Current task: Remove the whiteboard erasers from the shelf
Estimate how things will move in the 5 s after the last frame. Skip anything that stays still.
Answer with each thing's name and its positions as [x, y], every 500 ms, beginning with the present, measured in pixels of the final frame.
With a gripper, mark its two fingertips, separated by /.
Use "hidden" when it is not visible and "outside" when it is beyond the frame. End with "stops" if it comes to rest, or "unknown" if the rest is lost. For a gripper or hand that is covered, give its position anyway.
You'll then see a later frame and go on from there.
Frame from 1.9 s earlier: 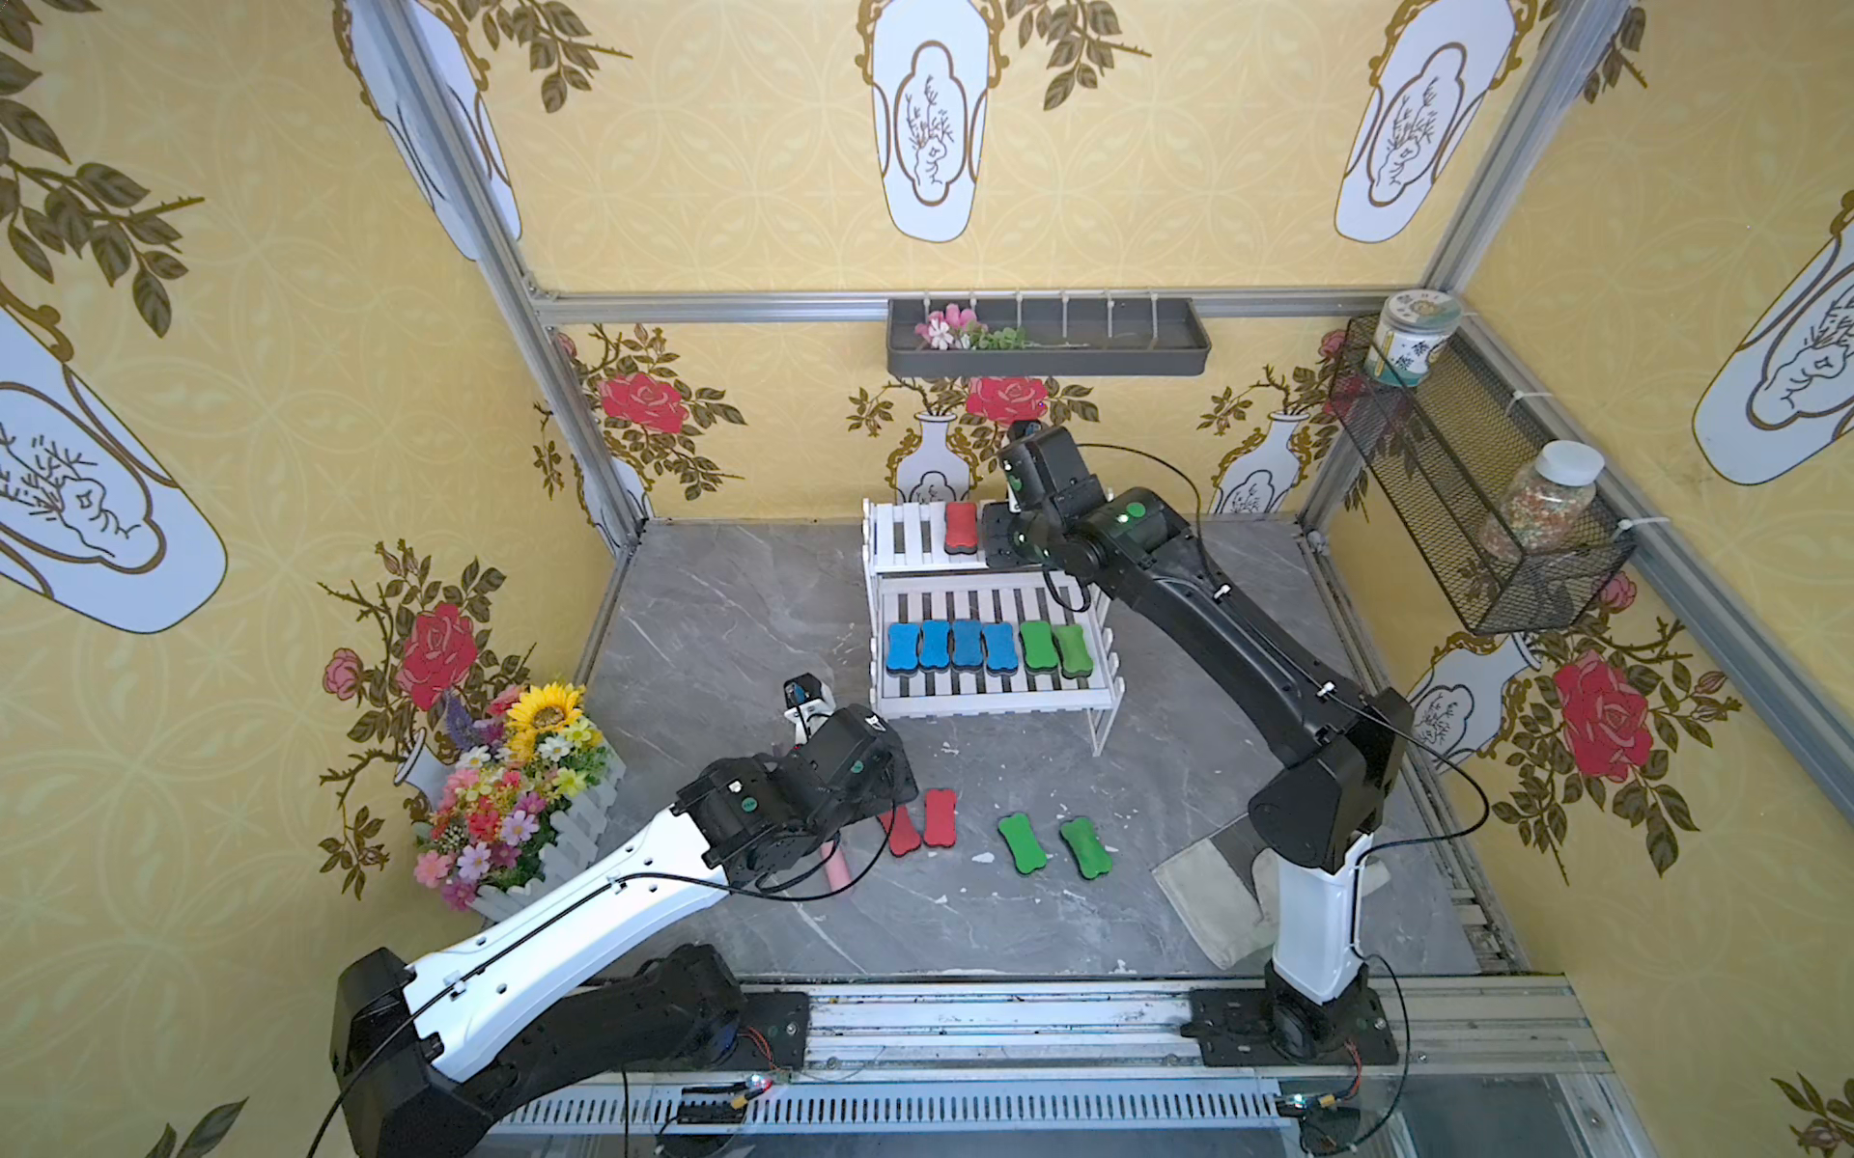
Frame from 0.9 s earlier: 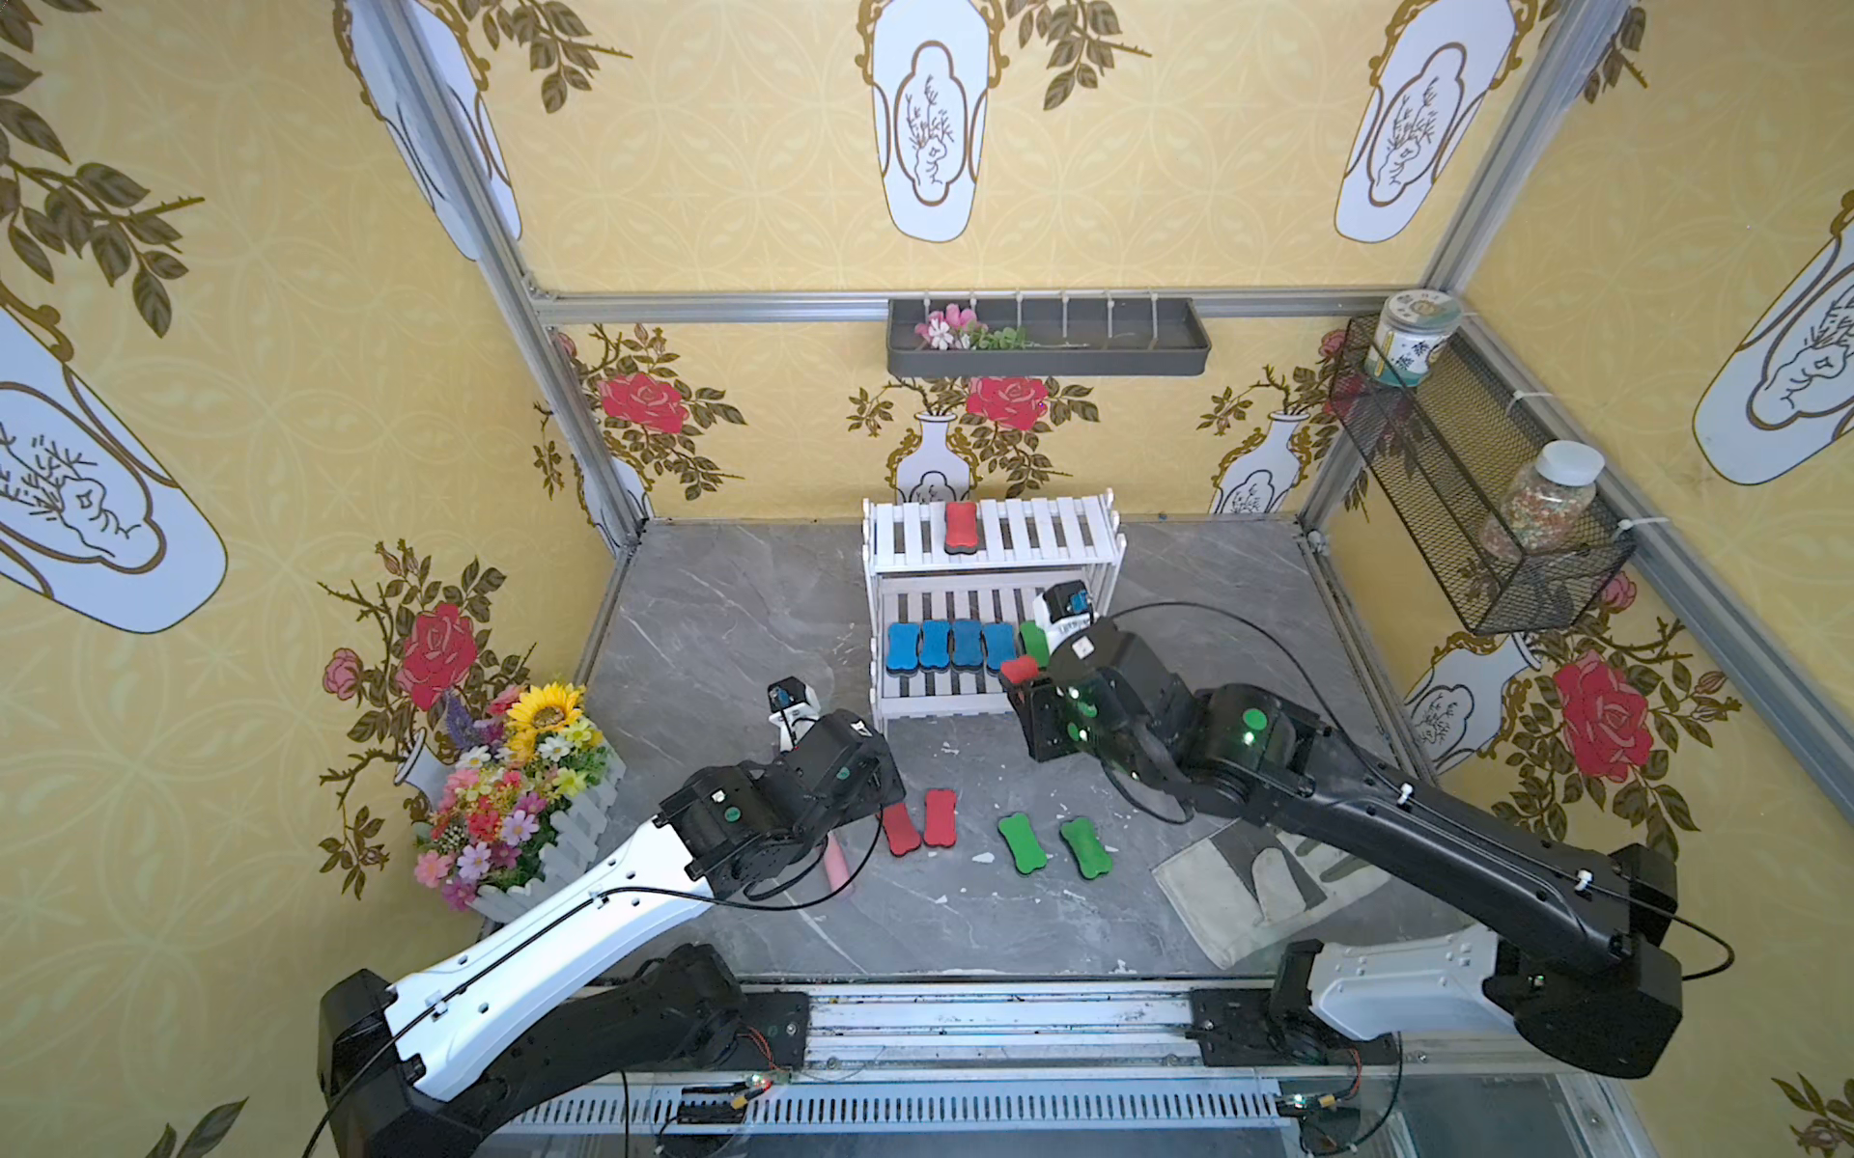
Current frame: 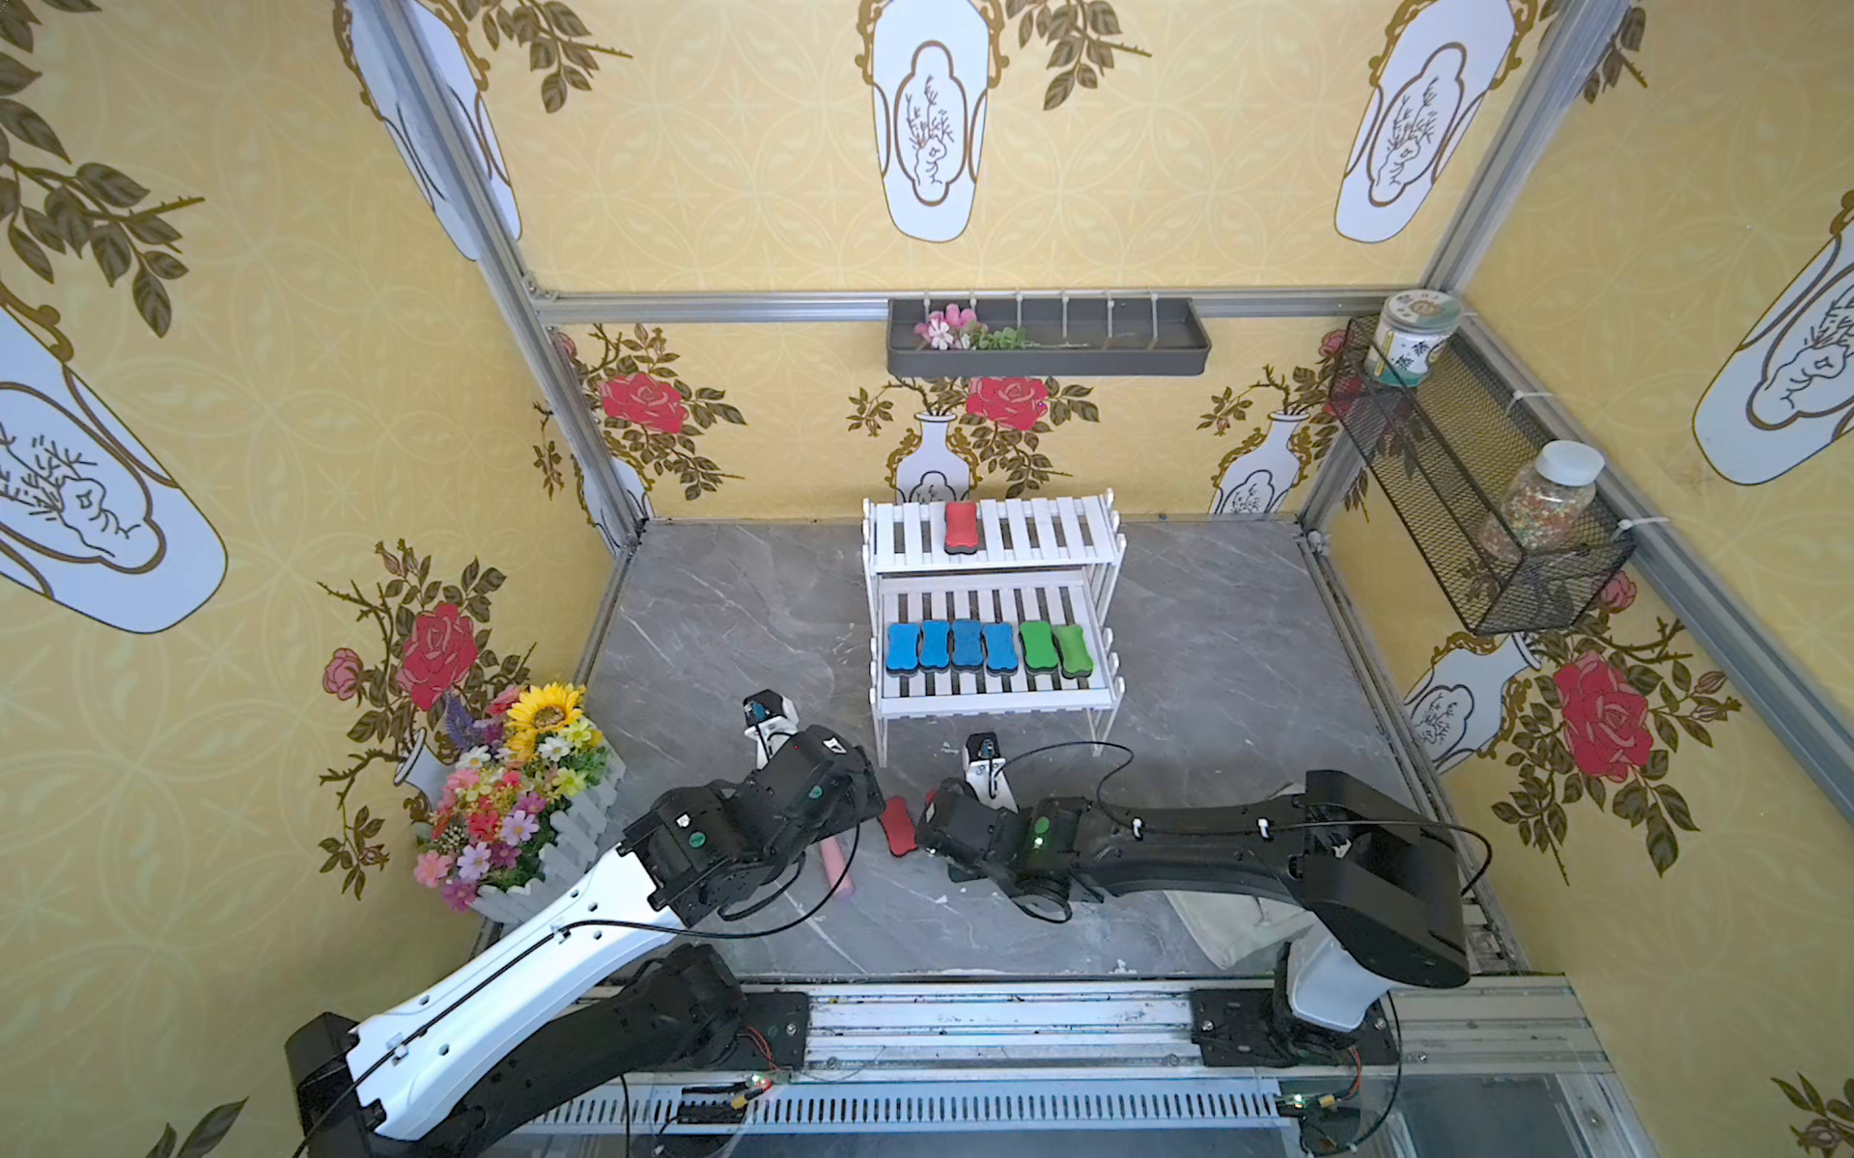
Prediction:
robot's right gripper: [958, 829]/[984, 825] [966, 828]/[992, 826] [950, 820]/[987, 818] [964, 832]/[1013, 826] [1007, 857]/[1050, 852] [1005, 850]/[1037, 847] [993, 828]/[1024, 827] [978, 830]/[1022, 830] [1047, 842]/[1099, 843] [1066, 848]/[1112, 850] [1034, 832]/[1069, 834]

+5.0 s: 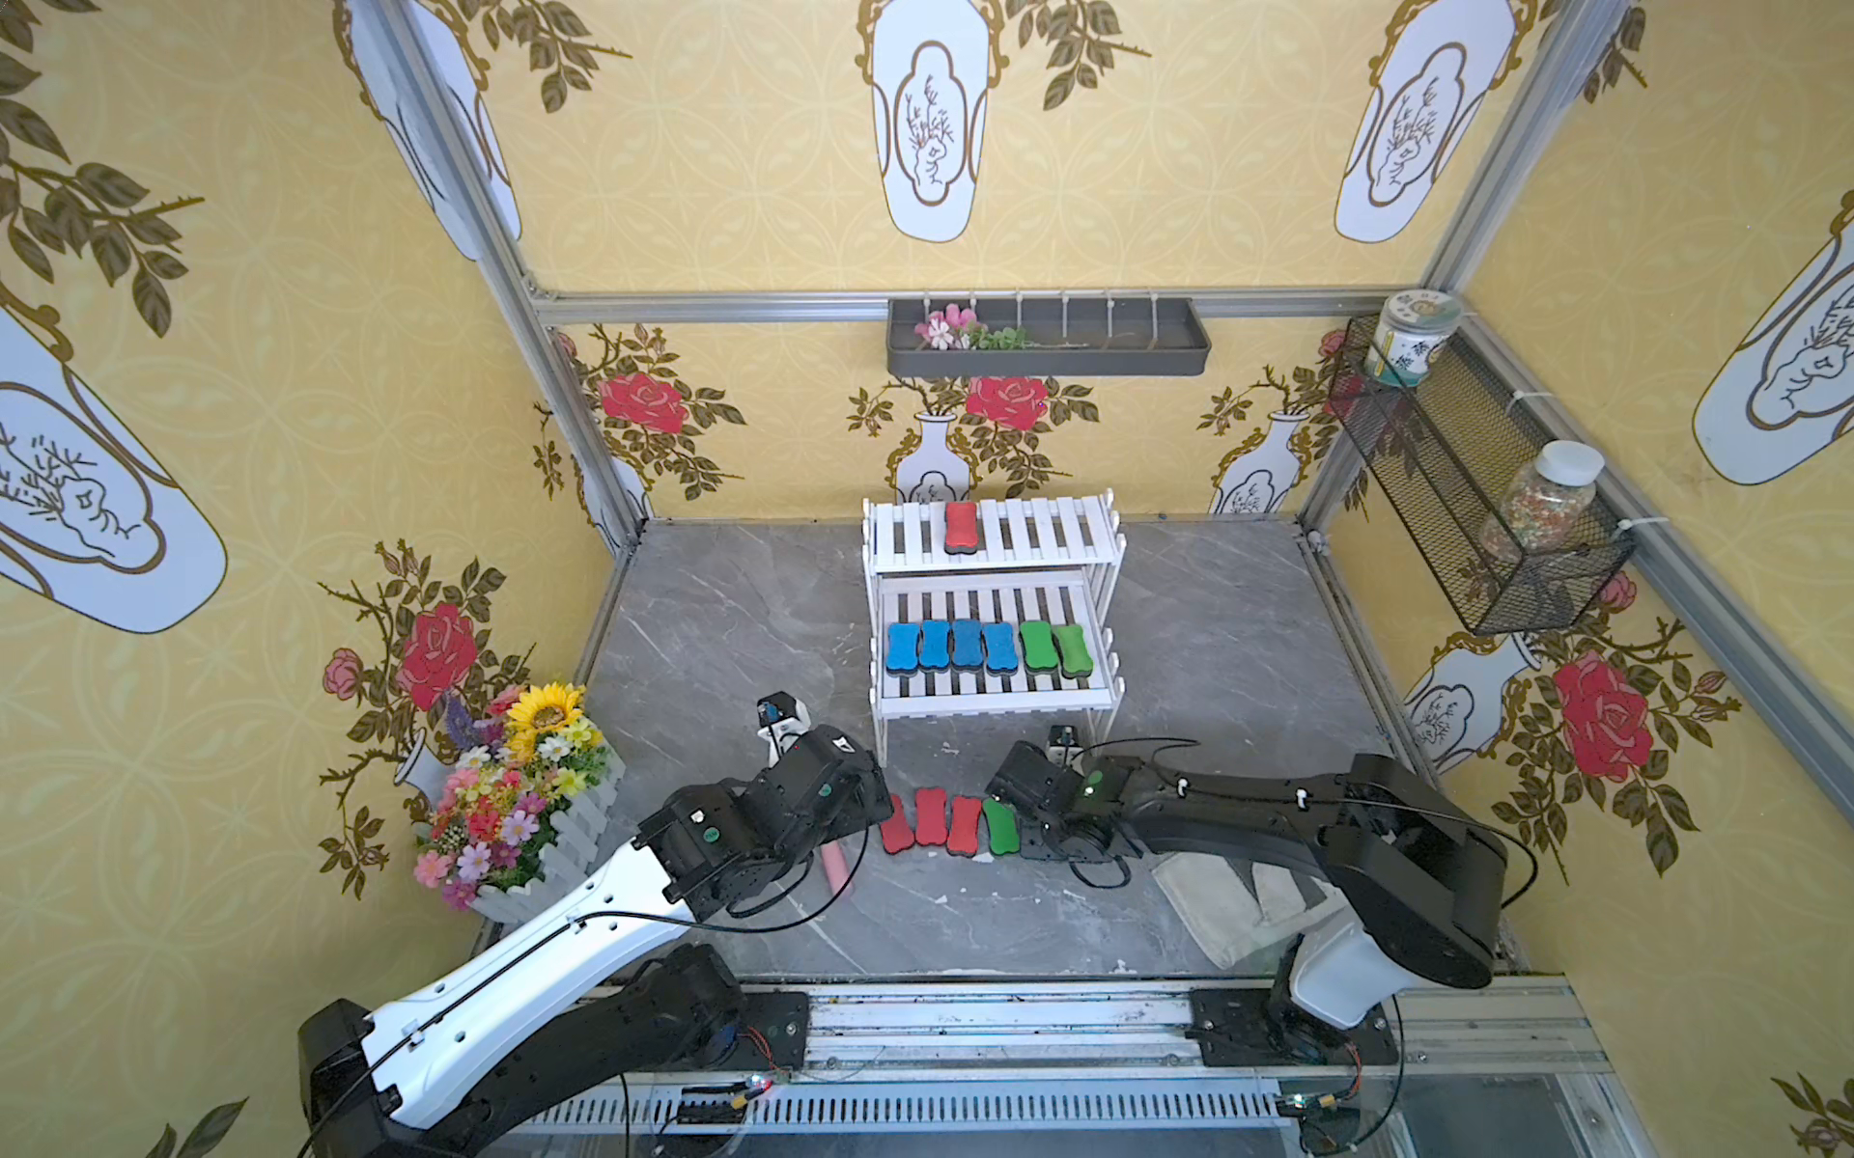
robot's right gripper: [1034, 832]/[1069, 834] [1011, 822]/[1047, 824] [996, 816]/[1032, 817] [993, 812]/[1039, 812] [1031, 821]/[1066, 822] [1011, 805]/[1051, 805] [1016, 643]/[1066, 643] [1016, 532]/[1068, 534] [940, 515]/[993, 513] [931, 525]/[981, 522] [947, 525]/[979, 523]

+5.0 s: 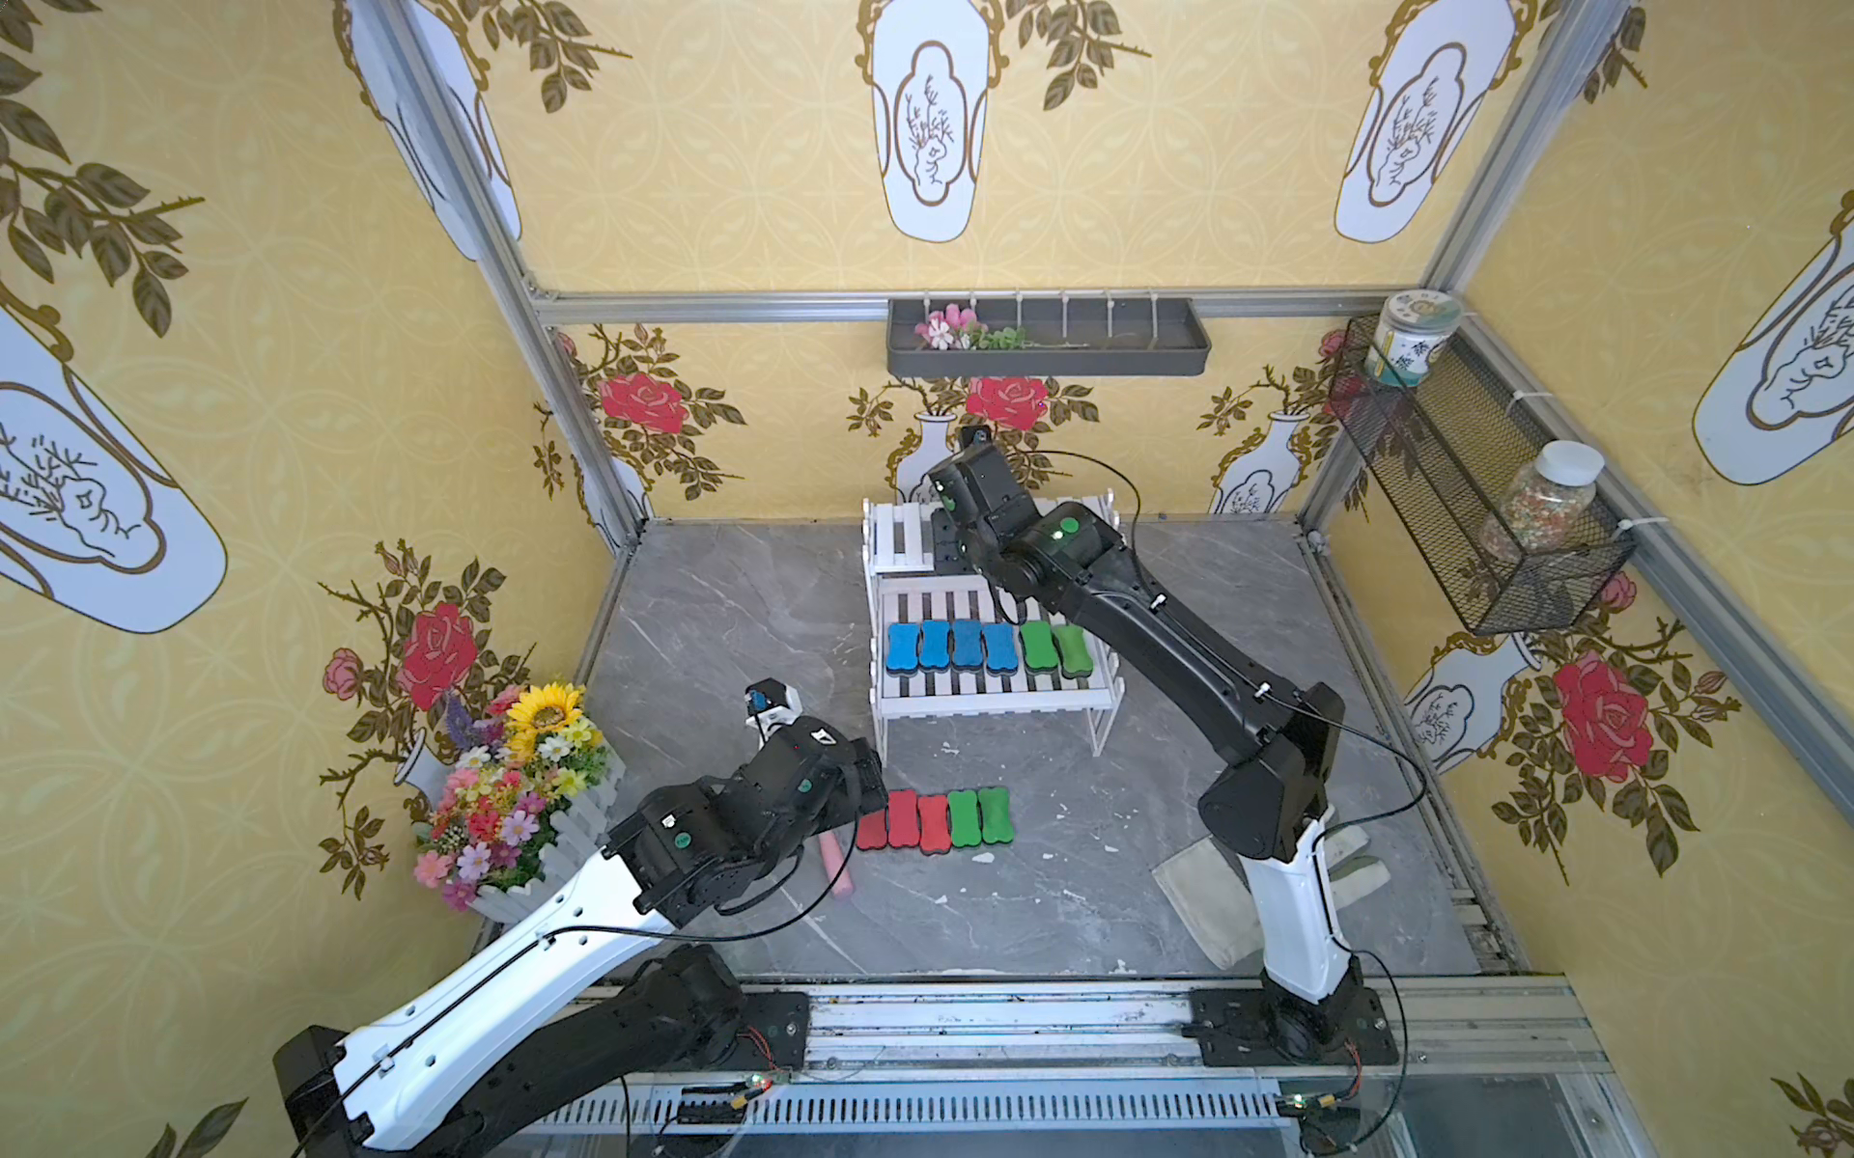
red eraser: hidden [976, 567] [1014, 756] hidden hidden hidden hidden hidden [1023, 816] stops
robot's left gripper: [800, 787]/[877, 759] [792, 788]/[869, 759] [794, 791]/[870, 761] [795, 794]/[871, 762] [796, 794]/[871, 762] [797, 793]/[873, 761] [798, 794]/[874, 761] [798, 794]/[873, 762] [808, 787]/[884, 757] [856, 749]/[929, 725] [840, 756]/[913, 731]
robot's right gripper: [947, 525]/[979, 523] [959, 563]/[991, 559] [1013, 796]/[1044, 787] [1032, 811]/[1061, 809] [1024, 814]/[1055, 813] [1026, 810]/[1064, 811] [1041, 816]/[1064, 817] [1024, 818]/[1047, 818] [1043, 729]/[1078, 732] [1058, 663]/[1097, 669] [995, 643]/[1032, 645]

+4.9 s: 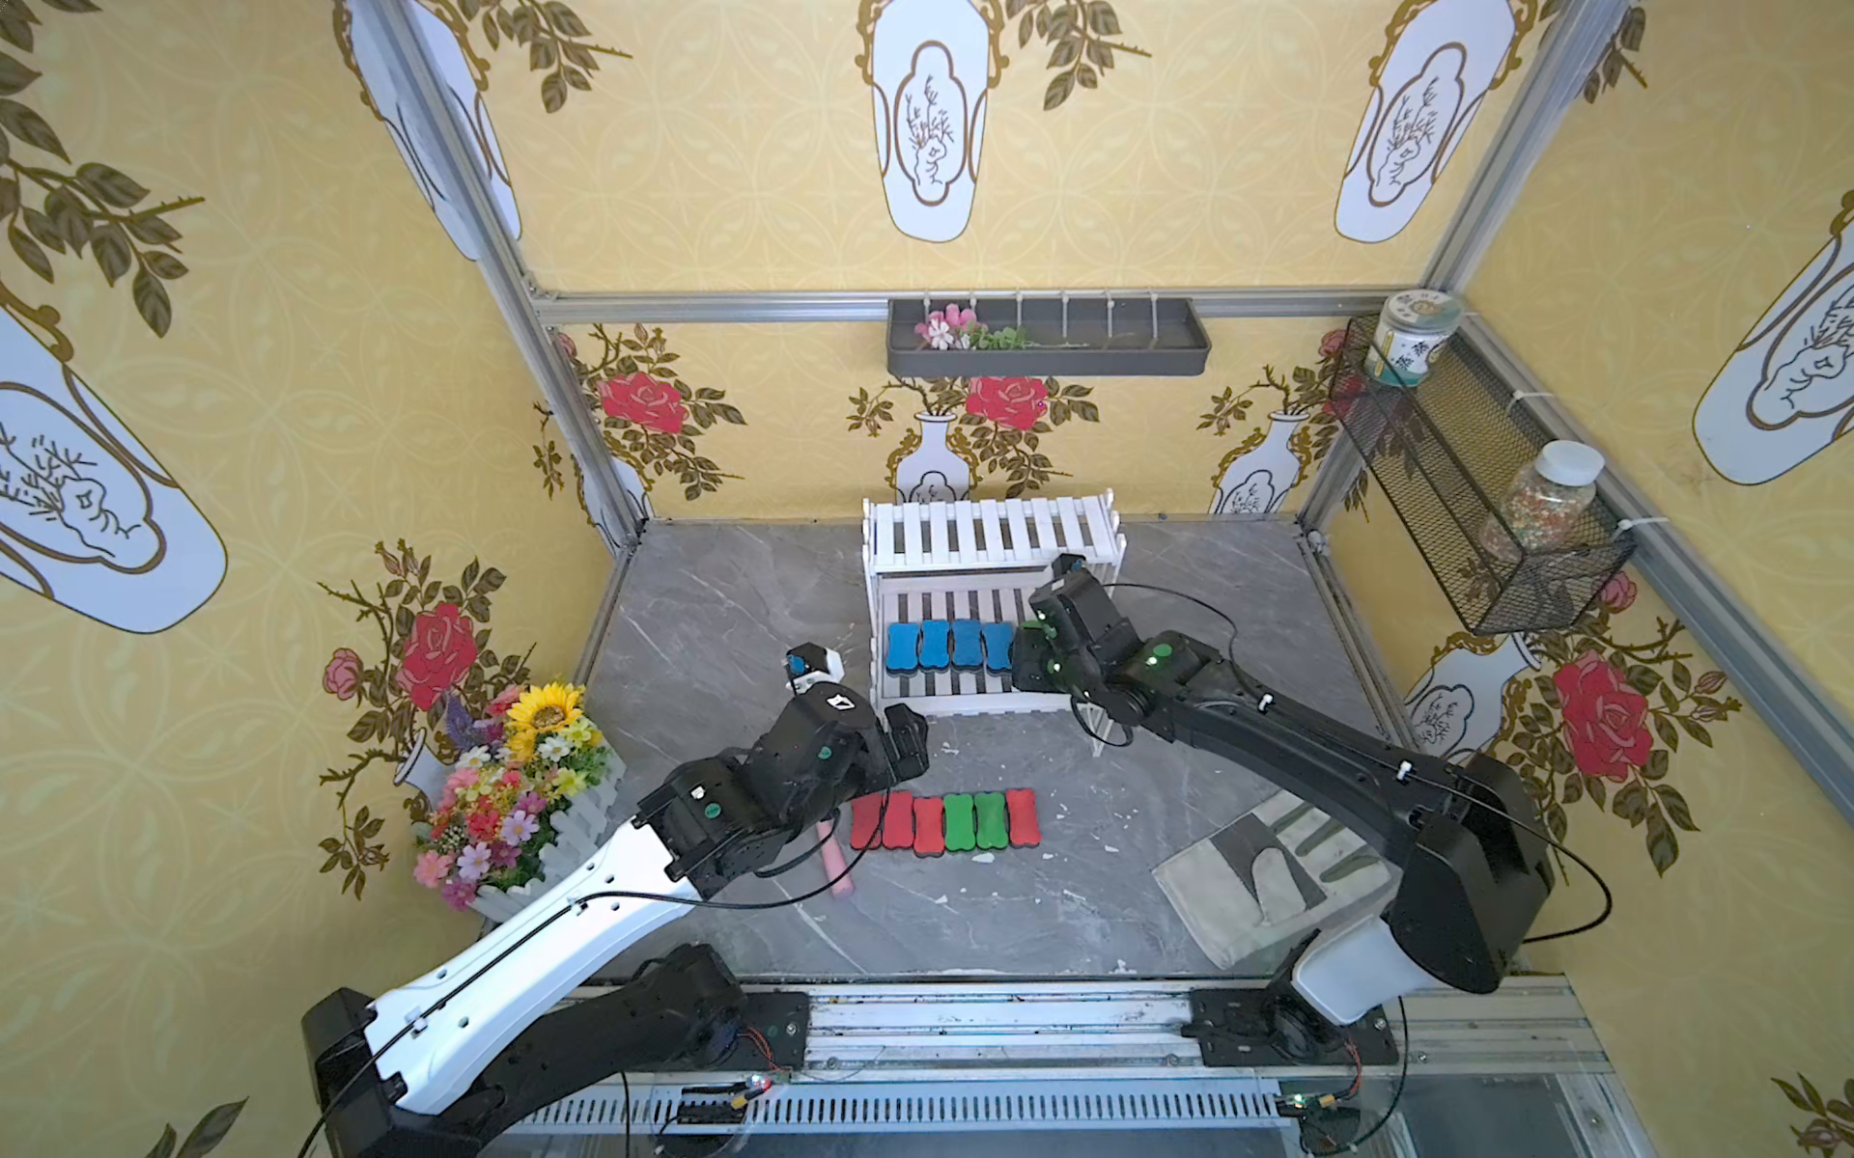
blue eraser: [999, 646] hidden hidden hidden hidden hidden [997, 646] [1034, 793] hidden hidden hidden
robot's left gripper: [850, 748]/[924, 724] [809, 775]/[884, 745] [805, 781]/[879, 751] [801, 787]/[876, 757] stops
robot's right gripper: [1009, 650]/[1046, 652] [978, 644]/[1015, 643] [979, 650]/[1016, 649] [984, 649]/[1023, 650] [988, 654]/[1024, 657] [988, 655]/[1020, 657] [982, 659]/[1010, 658] [1025, 810]/[1052, 804] [1061, 825]/[1088, 826] [1039, 822]/[1083, 822] [1087, 839]/[1117, 842]

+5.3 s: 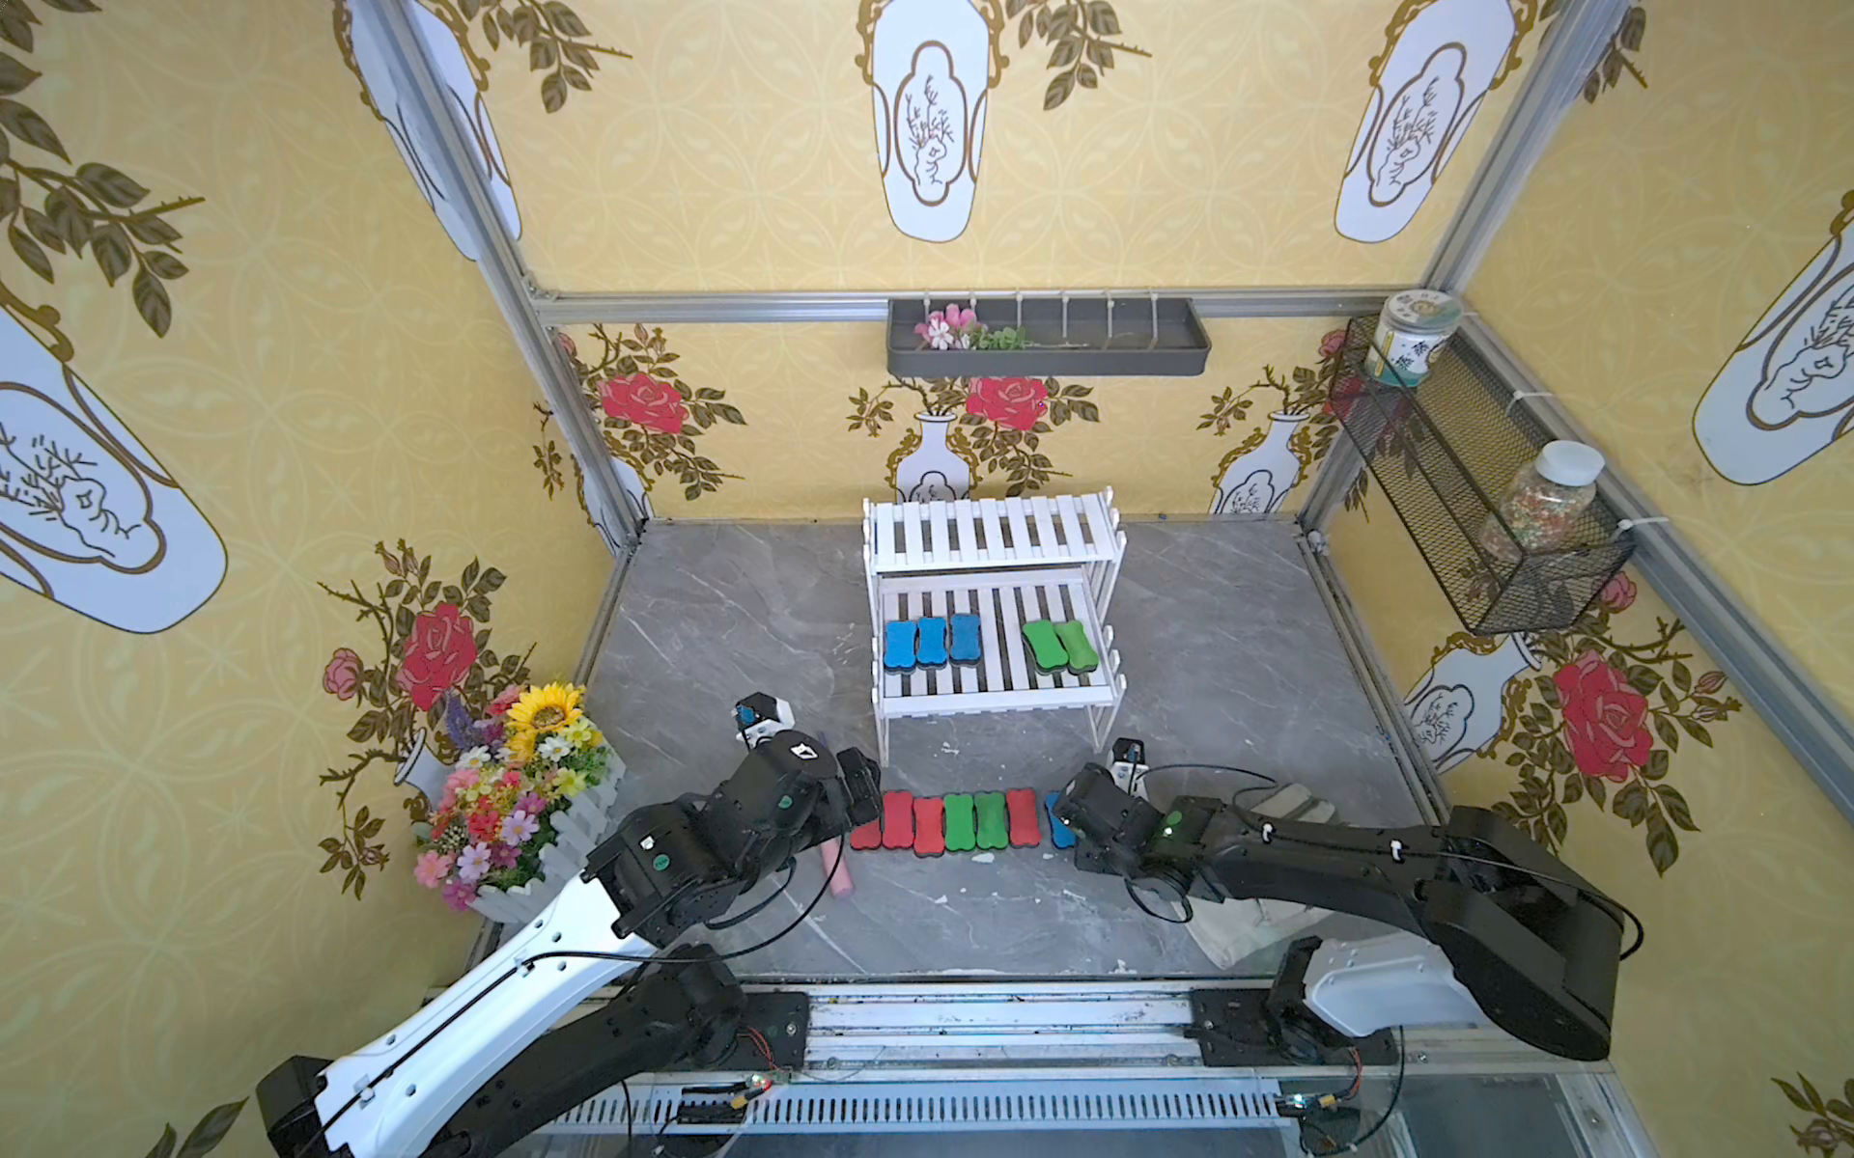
robot's left gripper: [803, 801]/[877, 769] [805, 802]/[878, 770] [821, 798]/[894, 769] [952, 718]/[1017, 707] [1020, 662]/[1075, 654] [1029, 659]/[1075, 650] [1024, 657]/[1053, 651] [1008, 659]/[1058, 648] [1003, 662]/[1048, 653] [1014, 655]/[1046, 649] [1013, 757]/[1047, 756]
robot's right gripper: [1086, 832]/[1116, 837] [1074, 816]/[1104, 820] [1067, 795]/[1099, 799] [1107, 795]/[1138, 803] [1123, 795]/[1153, 803] [1133, 799]/[1164, 806] [1137, 800]/[1168, 807] [1141, 800]/[1172, 807] [1146, 802]/[1177, 809] [1152, 802]/[1183, 809] [1161, 801]/[1192, 810]

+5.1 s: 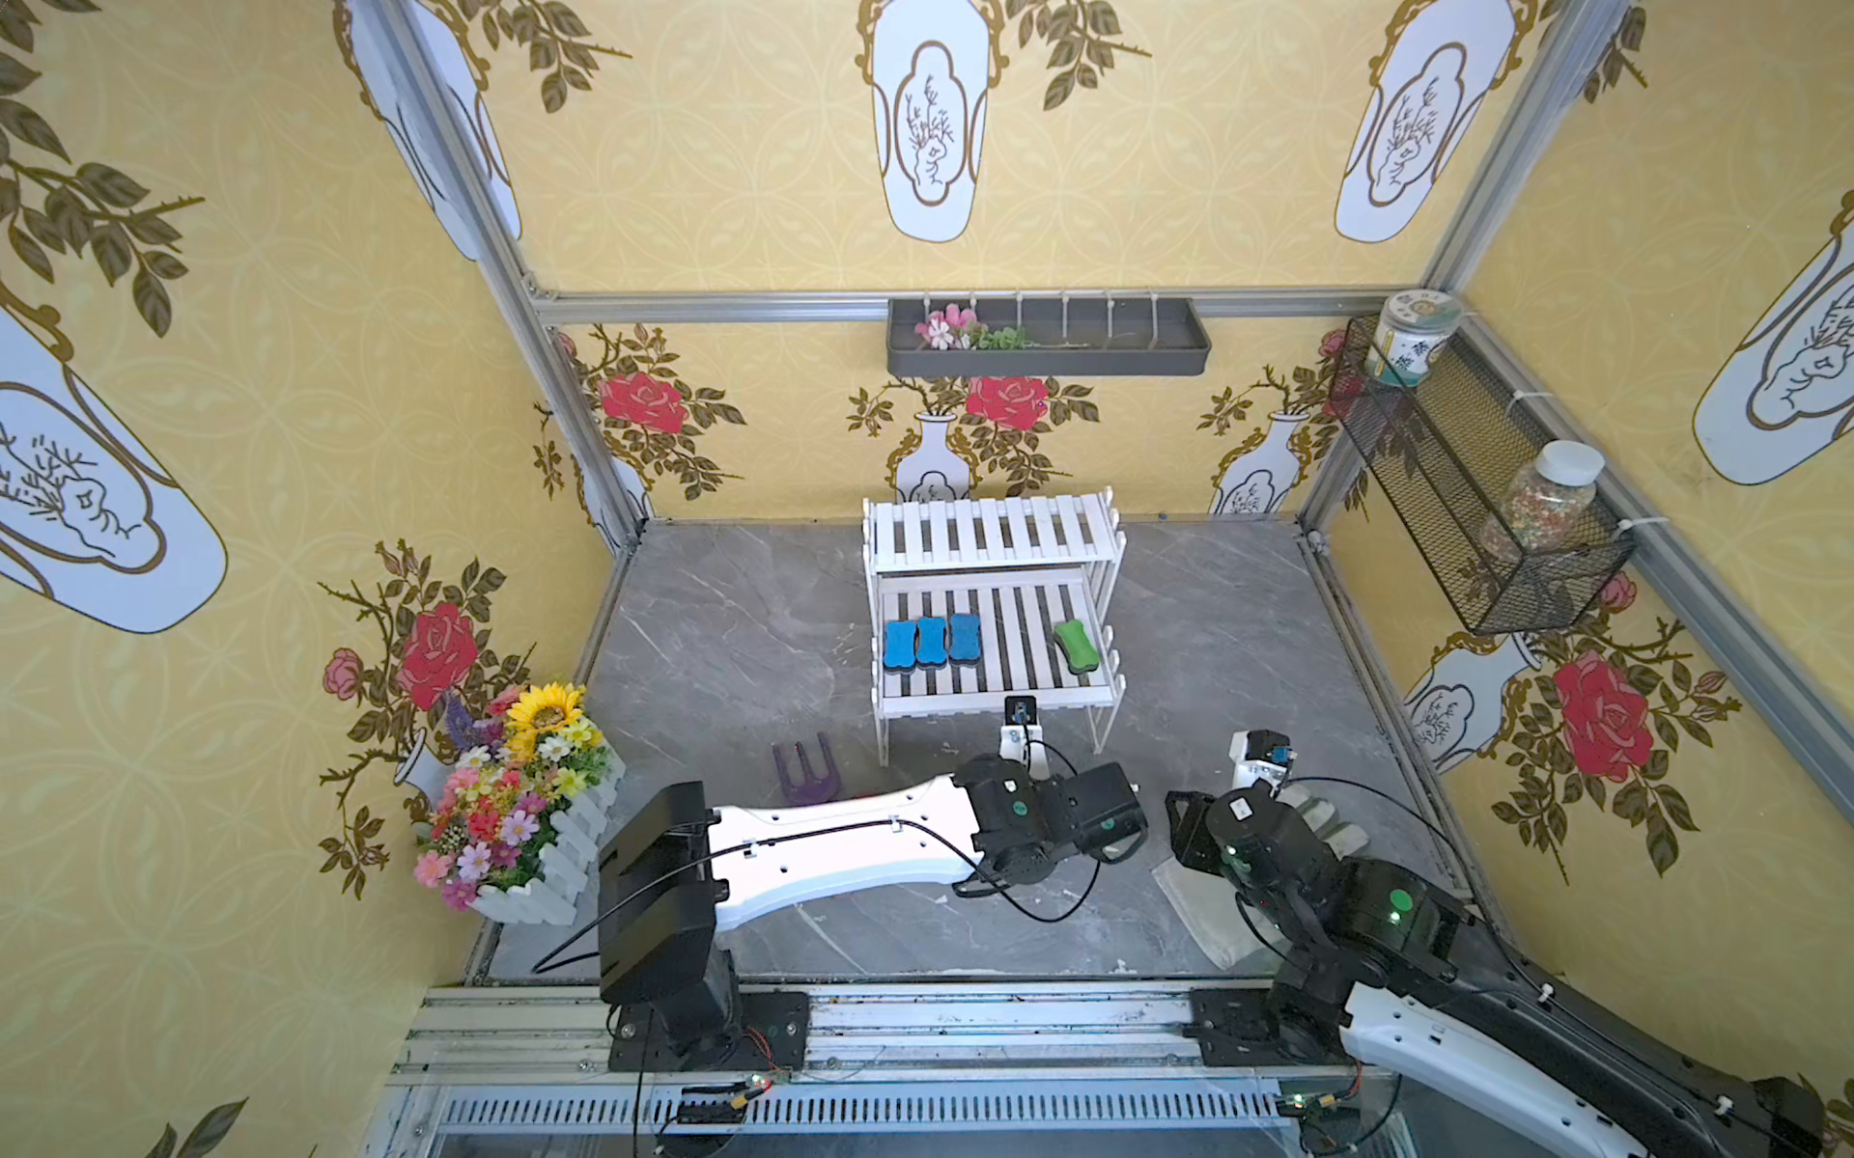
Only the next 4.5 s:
robot's left gripper: [1009, 799]/[1043, 799] [1091, 813]/[1123, 813] [1098, 813]/[1128, 811] [1083, 821]/[1112, 818] [1075, 825]/[1114, 819] [1076, 811]/[1124, 803] [999, 801]/[1082, 784] [936, 794]/[1019, 772] [895, 792]/[976, 767] [846, 807]/[922, 775]
robot's right gripper: [1168, 798]/[1200, 807] [1250, 774]/[1283, 790] [1286, 779]/[1319, 799] [1295, 778]/[1327, 798] [1307, 784]/[1339, 804] [1310, 789]/[1342, 809] [1176, 825]/[1207, 836] [1130, 833]/[1155, 840] [1107, 826]/[1131, 831] [1027, 739]/[1076, 744]

